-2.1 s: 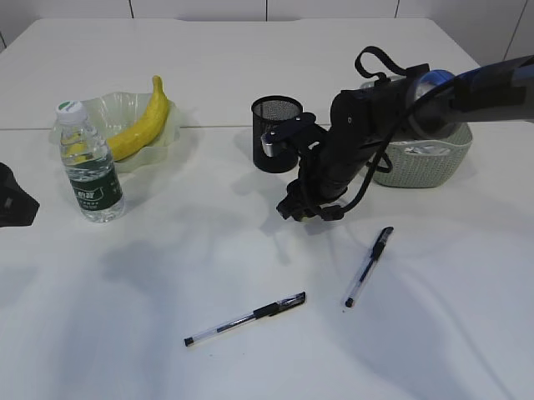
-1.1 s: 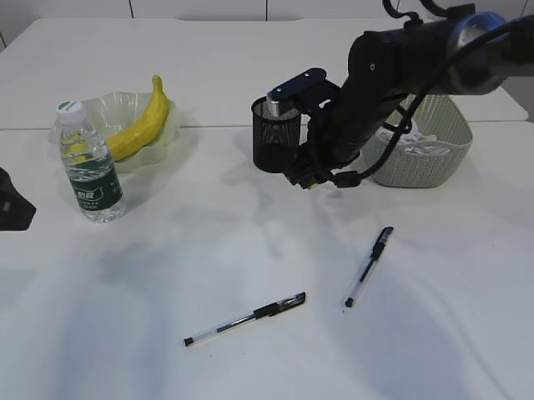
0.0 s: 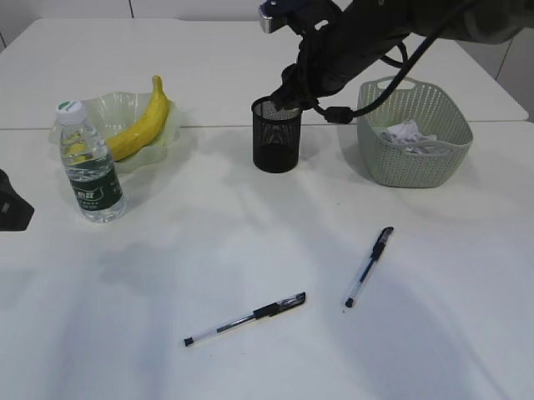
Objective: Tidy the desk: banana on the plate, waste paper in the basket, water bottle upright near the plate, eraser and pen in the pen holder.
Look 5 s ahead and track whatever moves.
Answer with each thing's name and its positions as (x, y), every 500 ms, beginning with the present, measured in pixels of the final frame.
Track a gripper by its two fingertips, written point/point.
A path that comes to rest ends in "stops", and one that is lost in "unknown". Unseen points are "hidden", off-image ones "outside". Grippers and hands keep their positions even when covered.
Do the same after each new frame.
robot's left gripper: outside/(19, 217) outside/(19, 217) outside/(22, 211) outside/(22, 210) outside/(23, 205) outside/(21, 205) outside/(21, 204) outside/(21, 204) outside/(21, 204) outside/(17, 213) outside/(11, 226)
robot's right gripper: (284, 101)/(299, 91) (278, 87)/(292, 78) (287, 69)/(303, 61) (277, 76)/(292, 69) (272, 101)/(286, 95) (272, 108)/(286, 102) (271, 107)/(286, 101) (268, 108)/(288, 100) (270, 112)/(290, 104) (276, 109)/(296, 100) (293, 75)/(315, 66)

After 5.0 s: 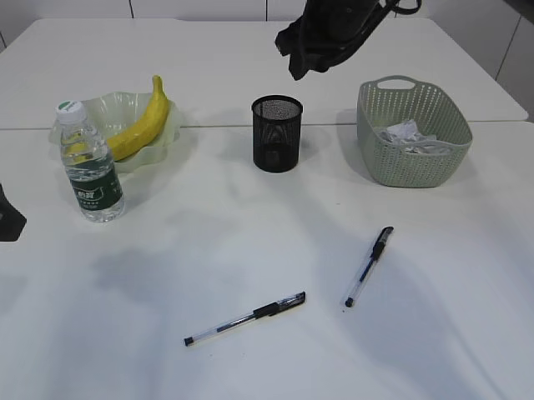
robot's left gripper: outside/(10, 228) outside/(3, 240) outside/(2, 249) outside/(8, 237) outside/(9, 237) outside/(13, 236) (47, 208)/(77, 234) (89, 243)/(110, 276) (164, 220)/(179, 254) (217, 250)/(231, 283) (244, 262)/(262, 294)
robot's right gripper: (295, 72)/(317, 63) (308, 23)/(332, 14) (331, 24)/(357, 14) (370, 71)/(397, 60) (406, 161)/(434, 149) (421, 196)/(449, 182) (419, 196)/(446, 183) (417, 197)/(444, 183) (412, 198)/(438, 184) stops

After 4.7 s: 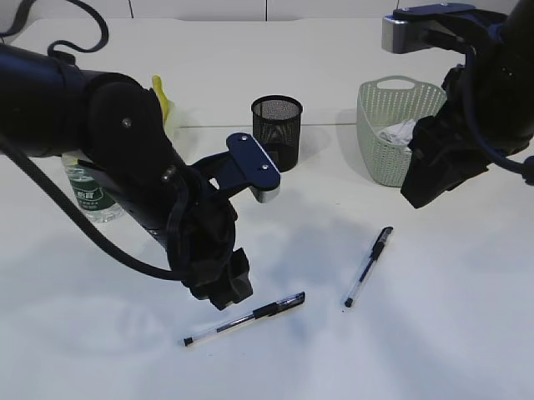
clear pen with black grip: (245, 319) (245, 319) (245, 319) (245, 319) (245, 319) (245, 319) (245, 319) (246, 319) (253, 306) (269, 270) (285, 235)
robot's left gripper: (228, 261)/(243, 293) (253, 256)/(272, 289) (236, 288)/(250, 324) (201, 297)/(213, 332) (210, 299)/(225, 332) (204, 312)/(217, 344) (193, 335)/(197, 350) (192, 341)/(194, 348) (193, 343)/(194, 345) (200, 328)/(201, 330) (231, 270)/(232, 272)
robot's right gripper: (412, 199)/(437, 184) (412, 199)/(437, 184) (411, 199)/(436, 184) (411, 199)/(436, 185) (411, 199)/(436, 185) (411, 199)/(436, 185) (410, 199)/(436, 185) (409, 199)/(435, 185) (409, 199)/(435, 185) (425, 153)/(451, 139) (448, 73)/(481, 61)

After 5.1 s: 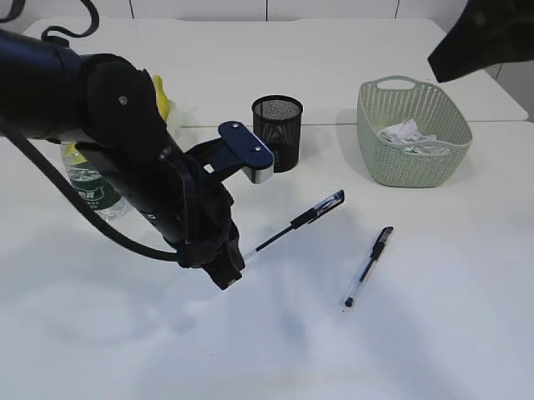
clear pen with black grip: (288, 229) (281, 166) (277, 120) (289, 104) (287, 98) (287, 98) (289, 99) (294, 100) (290, 100) (300, 99) (319, 97)
robot's left gripper: (235, 264)/(237, 266) (234, 220)/(236, 222) (231, 177)/(233, 178) (252, 168)/(255, 170) (253, 167)/(256, 168) (253, 167)/(256, 168) (253, 167)/(256, 168) (262, 168)/(265, 170) (262, 166)/(265, 168) stops
robot's right gripper: (443, 66)/(476, 55) (407, 65)/(440, 60) (377, 74)/(407, 84) (363, 28)/(390, 42) (335, 56)/(361, 65) (318, 52)/(344, 60) (310, 45)/(336, 52) (300, 50)/(317, 55) (302, 49)/(310, 52) (294, 43)/(298, 44) (299, 44)/(303, 45)

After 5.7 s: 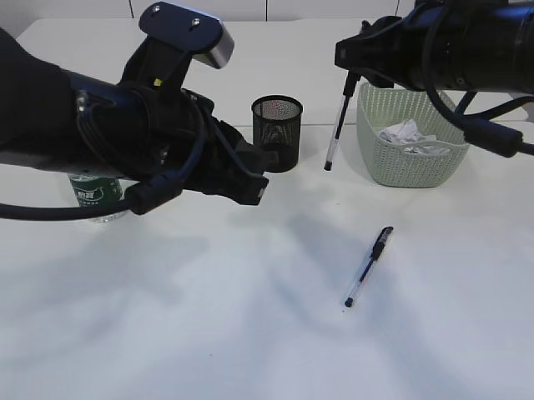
clear pen with black grip: (347, 96) (349, 91) (350, 86) (352, 81) (315, 73) (285, 66) (276, 80) (280, 100) (286, 118) (285, 123) (285, 123)
robot's left gripper: (263, 161)/(263, 162) (251, 166)/(277, 182) (248, 176)/(278, 197) (248, 176)/(278, 198) (247, 181)/(277, 204) (243, 190)/(270, 216) (242, 190)/(269, 217) (242, 190)/(269, 217) (242, 192)/(269, 218) (240, 186)/(268, 213) (239, 195)/(267, 222)
robot's right gripper: (341, 54)/(345, 54) (342, 54)/(346, 54) (349, 56)/(354, 55) (338, 47)/(342, 44) (301, 44)/(304, 42) (270, 37)/(273, 35) (265, 51)/(268, 49) (265, 54)/(271, 51) (262, 53)/(281, 44) (259, 29)/(277, 21) (292, 142)/(303, 132)

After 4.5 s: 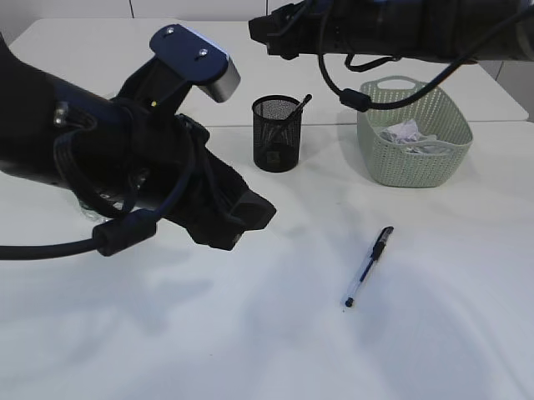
clear pen with black grip: (370, 267) (370, 267) (370, 267) (370, 267) (370, 267) (370, 267) (371, 268) (382, 272) (386, 257) (387, 207) (377, 167)
robot's left gripper: (240, 187)/(268, 213) (239, 194)/(268, 220) (237, 214)/(264, 242) (230, 229)/(254, 260) (221, 231)/(243, 265) (219, 234)/(240, 269) (219, 236)/(239, 271) (217, 237)/(238, 272) (217, 238)/(237, 273) (147, 207)/(169, 234) (52, 186)/(85, 209)
robot's right gripper: (258, 29)/(277, 21) (290, 140)/(300, 130) (340, 165)/(360, 163) (365, 201)/(389, 200) (372, 230)/(397, 231) (367, 252)/(389, 254) (367, 258)/(387, 260) (377, 257)/(381, 257) (379, 242)/(383, 241) (382, 173)/(385, 172) (377, 150)/(381, 150)

